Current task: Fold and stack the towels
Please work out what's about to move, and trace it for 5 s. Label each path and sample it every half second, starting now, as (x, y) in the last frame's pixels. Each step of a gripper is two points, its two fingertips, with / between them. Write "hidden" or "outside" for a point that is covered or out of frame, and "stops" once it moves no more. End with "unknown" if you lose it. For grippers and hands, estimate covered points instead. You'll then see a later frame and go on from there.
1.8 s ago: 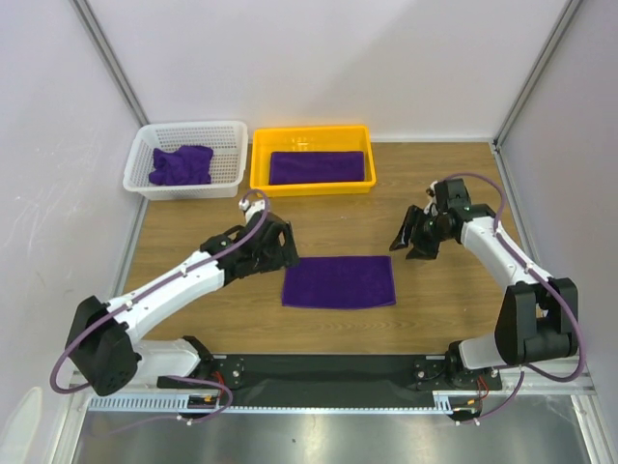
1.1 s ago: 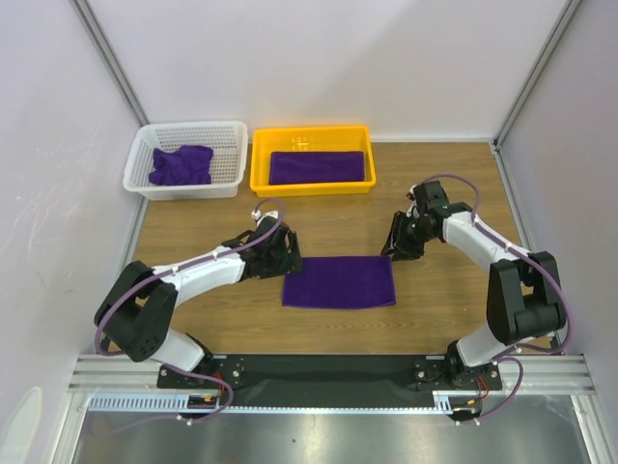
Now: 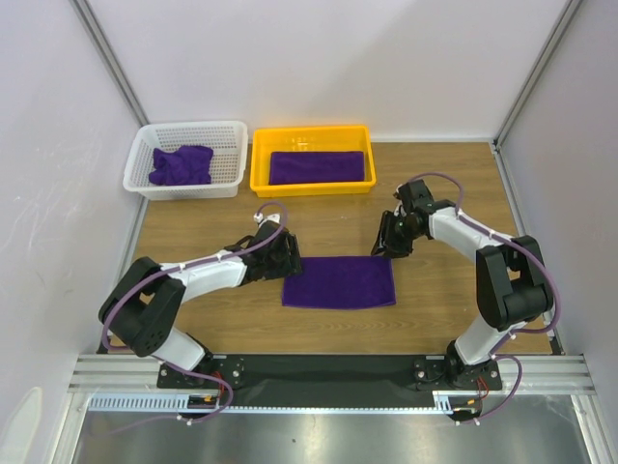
purple towel: (339, 282) (339, 282) (339, 282) (335, 283) (318, 286) (316, 286) (324, 285) (330, 284) (332, 284) (335, 284) (337, 283)
robot's left gripper: (285, 273)/(303, 269) (289, 272)/(303, 269) (279, 283)/(297, 280) (291, 283)/(291, 283) (266, 289)/(266, 289) (275, 272)/(275, 272) (305, 273)/(305, 273) (318, 272)/(318, 272) (335, 276)/(335, 276) (348, 279)/(348, 279) (332, 269)/(360, 270)
robot's right gripper: (372, 254)/(382, 257) (360, 266)/(370, 268) (358, 270)/(368, 272) (361, 272)/(371, 274) (349, 286)/(357, 286) (346, 284)/(351, 285) (348, 279)/(353, 280) (367, 276)/(370, 277) (365, 282)/(367, 282) (369, 285)/(371, 285) (374, 275)/(377, 276)

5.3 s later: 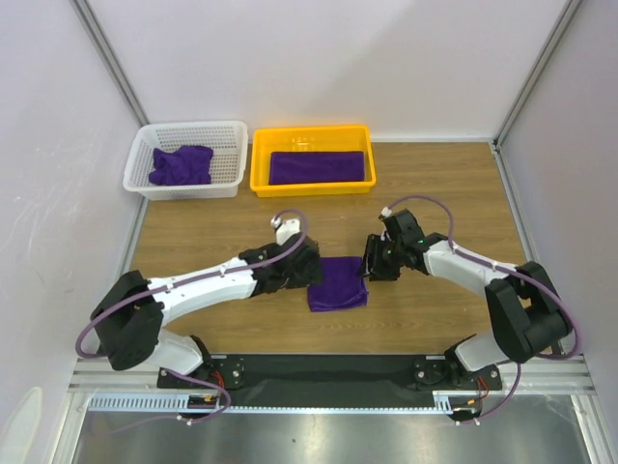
purple towel: (337, 283) (337, 283) (333, 281) (330, 273) (328, 260) (327, 247) (331, 209) (337, 171) (341, 236) (330, 291) (322, 306)
robot's left gripper: (295, 279)/(321, 276) (308, 285)/(328, 282) (305, 286)/(321, 283) (292, 286)/(310, 283) (306, 278)/(308, 278) (302, 255)/(302, 255) (305, 182)/(305, 182) (320, 156)/(320, 156) (327, 245)/(327, 245) (304, 304)/(304, 304) (276, 318)/(296, 308)
robot's right gripper: (358, 275)/(370, 278) (353, 281)/(363, 283) (346, 277)/(352, 278) (347, 276)/(353, 278) (348, 277)/(348, 277) (347, 247)/(347, 247) (346, 186)/(346, 186) (353, 167)/(353, 167) (368, 223)/(368, 223) (350, 283)/(350, 283) (340, 293)/(354, 295)

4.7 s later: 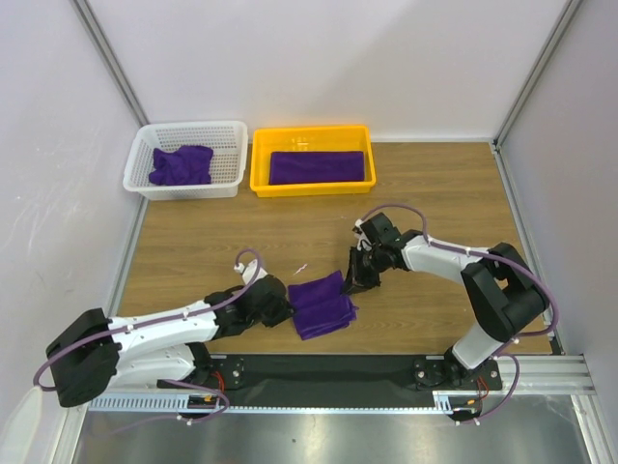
purple towel: (321, 305) (323, 307) (323, 305) (323, 304) (326, 303) (326, 303) (326, 300) (322, 292) (335, 281) (340, 278) (342, 278)
robot's left gripper: (294, 310)/(294, 310) (269, 313)/(291, 303) (285, 294)/(305, 287) (300, 282)/(301, 282) (293, 282)/(315, 276) (289, 309)/(312, 303) (298, 322)/(318, 315) (291, 306)/(293, 305) (305, 261)/(317, 265) (295, 260)/(322, 259) (307, 285)/(328, 276)
robot's right gripper: (343, 293)/(343, 293) (343, 287)/(357, 290) (350, 303)/(354, 304) (355, 324)/(357, 324) (345, 299)/(355, 299) (350, 296)/(369, 300) (340, 285)/(355, 287) (356, 299)/(363, 300) (360, 288)/(369, 290) (356, 252)/(371, 254) (355, 261)/(366, 262)

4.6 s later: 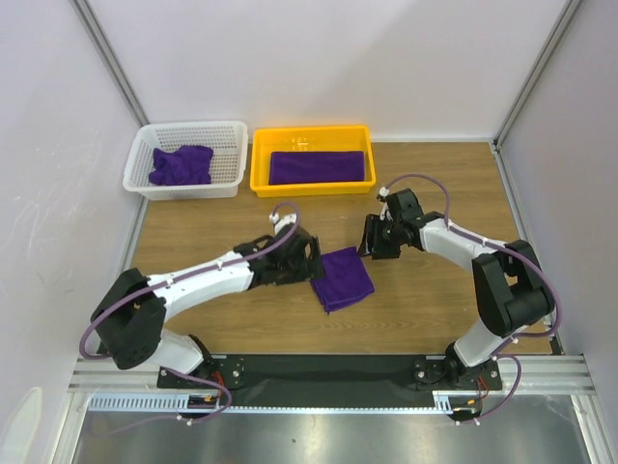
purple towel: (340, 278) (342, 278) (344, 277) (341, 270) (336, 266) (336, 264) (342, 254) (338, 216) (333, 177) (332, 161) (332, 164)
robot's left gripper: (296, 277)/(323, 272) (308, 286)/(327, 279) (320, 280)/(327, 278) (322, 267)/(322, 267) (317, 263)/(317, 263) (318, 261)/(318, 261) (319, 254)/(319, 254) (309, 169)/(309, 169) (309, 158)/(309, 158) (312, 162)/(312, 162) (300, 168)/(318, 162)
robot's right gripper: (358, 255)/(372, 257) (355, 263)/(366, 265) (353, 266)/(363, 268) (349, 266)/(361, 268) (356, 262)/(370, 265) (354, 259)/(357, 259) (362, 248)/(362, 248) (350, 160)/(350, 160) (348, 149)/(348, 149) (352, 158)/(352, 158) (341, 149)/(357, 154)

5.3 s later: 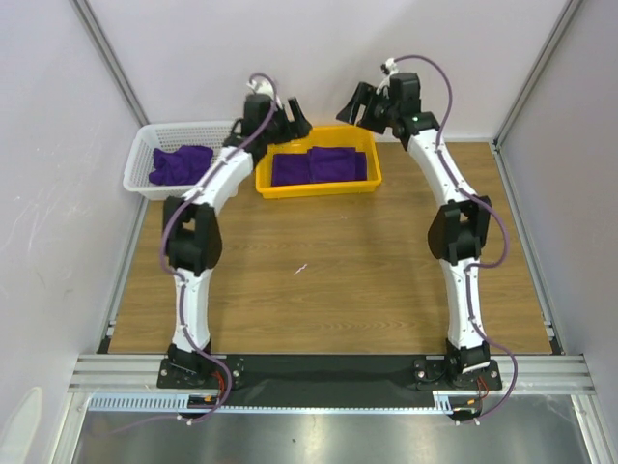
purple towel: (182, 166) (182, 166) (182, 166) (182, 164) (183, 154) (185, 144) (185, 163) (187, 225) (243, 263) (294, 263) (319, 261)
robot's left gripper: (286, 133)/(309, 127) (174, 131)/(198, 114) (164, 171)/(183, 153) (171, 158)/(179, 150) (175, 148)/(175, 148) (150, 64)/(150, 64) (146, 78)/(146, 78) (146, 142)/(146, 142) (273, 223)/(273, 223) (368, 229)/(368, 229) (343, 225)/(372, 227)
robot's right gripper: (338, 118)/(357, 124) (359, 145)/(385, 153) (359, 166)/(384, 178) (357, 151)/(383, 164) (357, 143)/(383, 155) (357, 137)/(382, 148) (363, 155)/(389, 164) (361, 186)/(386, 195) (382, 206)/(408, 219) (411, 224)/(438, 241) (413, 228)/(441, 246)

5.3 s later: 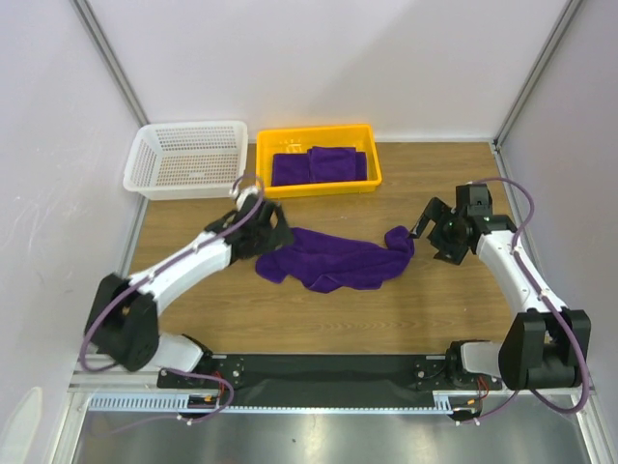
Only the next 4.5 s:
purple towel: (336, 260) (336, 260) (337, 260) (337, 260) (334, 261) (326, 264) (318, 259) (327, 251) (330, 262) (330, 267)
robot's left gripper: (261, 250)/(290, 240) (261, 285)/(280, 270) (273, 281)/(286, 270) (276, 278)/(276, 278) (259, 282)/(259, 282) (241, 291)/(241, 291) (232, 297)/(232, 297) (230, 291)/(230, 291) stops
robot's right gripper: (409, 236)/(435, 255) (402, 240)/(425, 257) (402, 238)/(424, 254) (397, 244)/(417, 258) (384, 281)/(400, 290) (379, 273)/(395, 283) (381, 258)/(384, 260) (393, 224)/(393, 224) (388, 249)/(406, 253) (389, 281)/(405, 289)

